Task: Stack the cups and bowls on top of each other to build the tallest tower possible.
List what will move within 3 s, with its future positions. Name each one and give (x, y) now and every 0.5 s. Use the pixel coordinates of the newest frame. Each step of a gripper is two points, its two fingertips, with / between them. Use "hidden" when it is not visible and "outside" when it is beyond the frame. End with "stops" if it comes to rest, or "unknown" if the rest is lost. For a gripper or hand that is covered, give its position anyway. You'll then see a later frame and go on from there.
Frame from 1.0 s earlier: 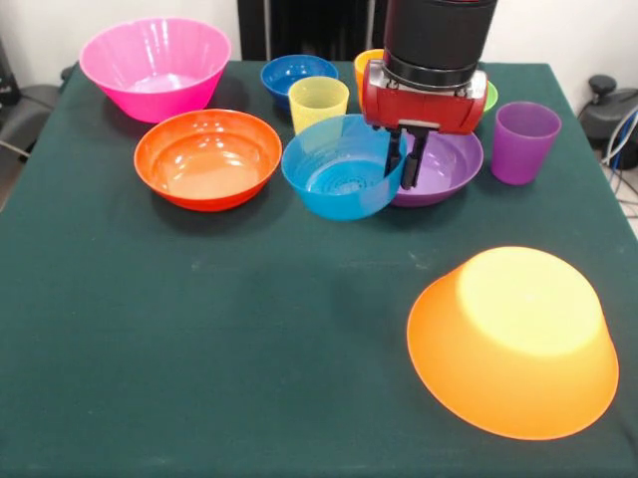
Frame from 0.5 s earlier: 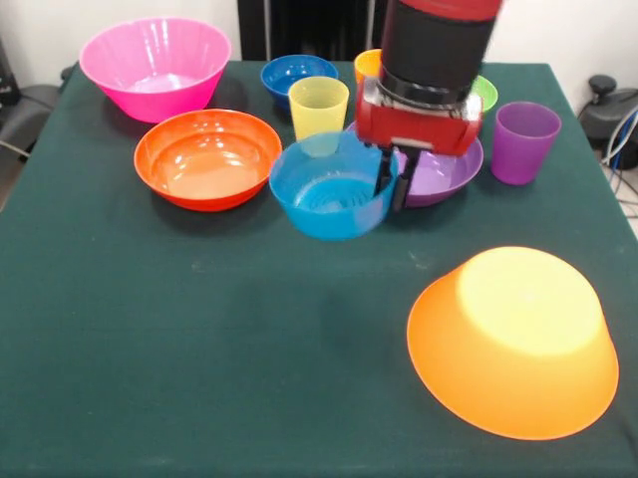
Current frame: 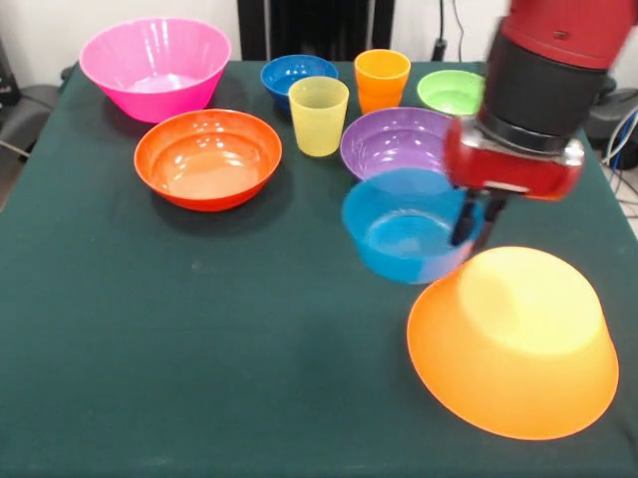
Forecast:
translucent blue bowl: (413, 225) (481, 213) (490, 232) (495, 264) (530, 272) (552, 274) (555, 275)
robot gripper: (456, 243)/(474, 256) (518, 236)/(541, 242) (528, 258)/(552, 264) (533, 290)/(556, 295) (563, 295)/(590, 298) (584, 297)/(613, 298) (574, 294)/(627, 307)

